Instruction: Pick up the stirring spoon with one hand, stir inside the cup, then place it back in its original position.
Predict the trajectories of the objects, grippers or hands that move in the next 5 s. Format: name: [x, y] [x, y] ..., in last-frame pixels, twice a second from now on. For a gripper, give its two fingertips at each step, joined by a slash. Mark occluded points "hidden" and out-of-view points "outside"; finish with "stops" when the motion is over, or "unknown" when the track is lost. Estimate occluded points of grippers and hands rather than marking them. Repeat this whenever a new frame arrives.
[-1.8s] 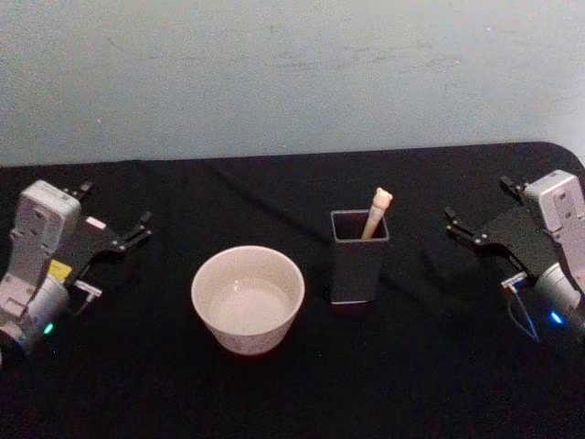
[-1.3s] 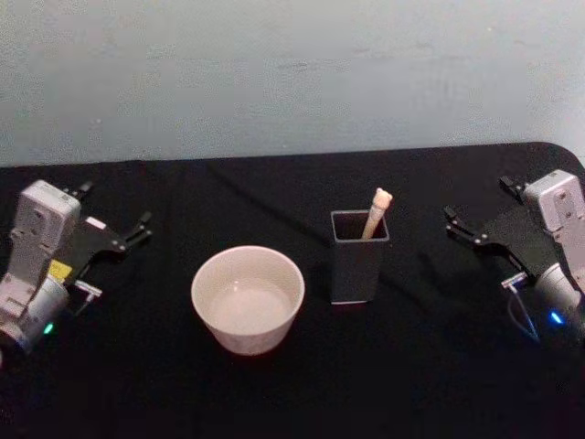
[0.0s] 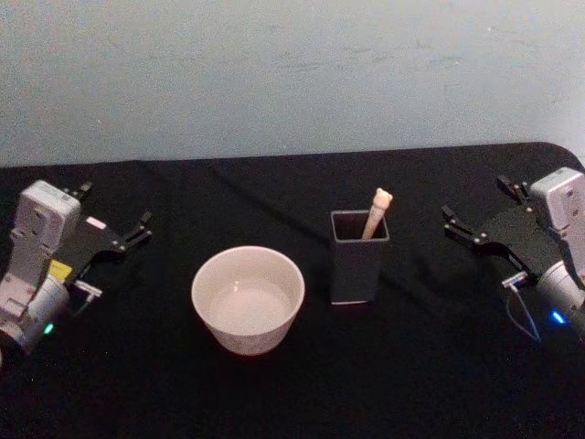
metal spoon with cream bear handle: [367, 238] [367, 238] [367, 238] [367, 238] [367, 238] [367, 238] [367, 238] [367, 238] [363, 229] [362, 205] [361, 170]
robot's right gripper: [449, 211]/[501, 182] [424, 212]/[470, 187] [387, 228]/[426, 201] [360, 213]/[399, 186] [349, 211]/[387, 185] [350, 210]/[386, 185] [358, 203]/[378, 190] [365, 200]/[374, 194] [358, 193]/[366, 186] [358, 165]/[367, 157] [363, 125]/[372, 116]

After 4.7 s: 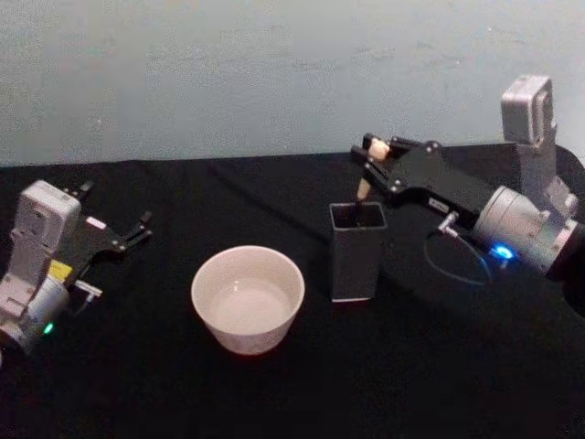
metal spoon with cream bear handle: [362, 192] [360, 155] [323, 153] [292, 184] [266, 222] [253, 244] [265, 251] [265, 270] [249, 272] [254, 249] [270, 254]
robot's right gripper: [358, 149]/[367, 141] [363, 108]/[373, 98] [323, 104]/[333, 94] [271, 157]/[279, 147] [244, 202]/[251, 191] [237, 214]/[244, 203] [255, 214]/[262, 203] [255, 238]/[261, 226] [227, 239]/[233, 227] [242, 213]/[249, 202] [262, 221]/[269, 210]

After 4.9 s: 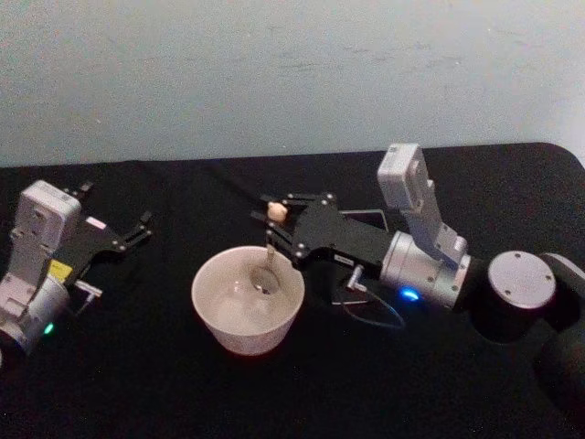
metal spoon with cream bear handle: [271, 249] [267, 277] [261, 265] [256, 252] [256, 264] [257, 281] [255, 269] [254, 253] [268, 257] [268, 275] [254, 279]
robot's right gripper: [258, 216]/[265, 204] [254, 244]/[260, 231] [227, 234]/[234, 222] [239, 218]/[246, 207] [259, 219]/[267, 207] [252, 244]/[259, 232] [225, 239]/[232, 227] [240, 220]/[247, 209] [258, 222]/[265, 211] [256, 249]/[263, 237] [229, 250]/[236, 237]

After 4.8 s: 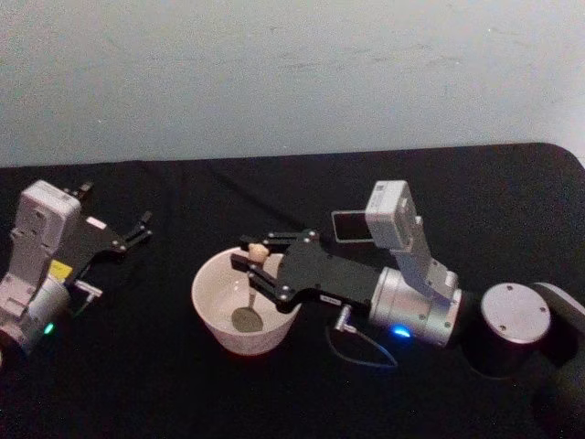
metal spoon with cream bear handle: [251, 288] [257, 266] [263, 244] [274, 216] [329, 161] [367, 160] [368, 176] [362, 198] [356, 220] [354, 229] [353, 235]
robot's right gripper: [237, 257]/[244, 244] [233, 229]/[240, 218] [241, 220]/[249, 209] [265, 179]/[273, 167] [325, 124]/[334, 112] [363, 124]/[372, 112] [362, 139]/[371, 127] [355, 161]/[363, 150] [346, 187]/[354, 177] [344, 196]/[352, 187] [343, 200]/[351, 191]

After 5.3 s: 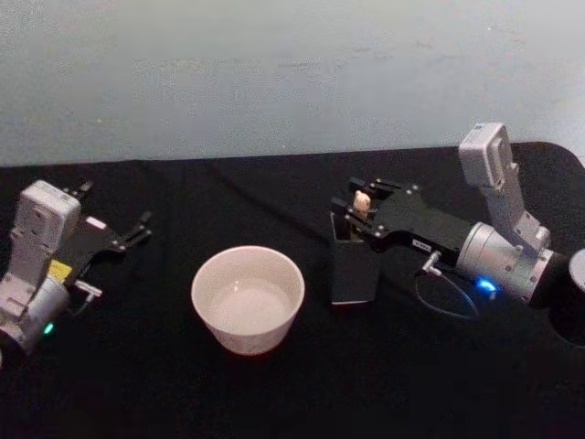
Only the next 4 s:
metal spoon with cream bear handle: [355, 238] [364, 237] stops
robot's right gripper: [339, 202]/[353, 186] [330, 211]/[361, 176] [331, 185]/[370, 143] [399, 109]/[451, 81] [397, 185]/[445, 160] [394, 193]/[442, 168] stops

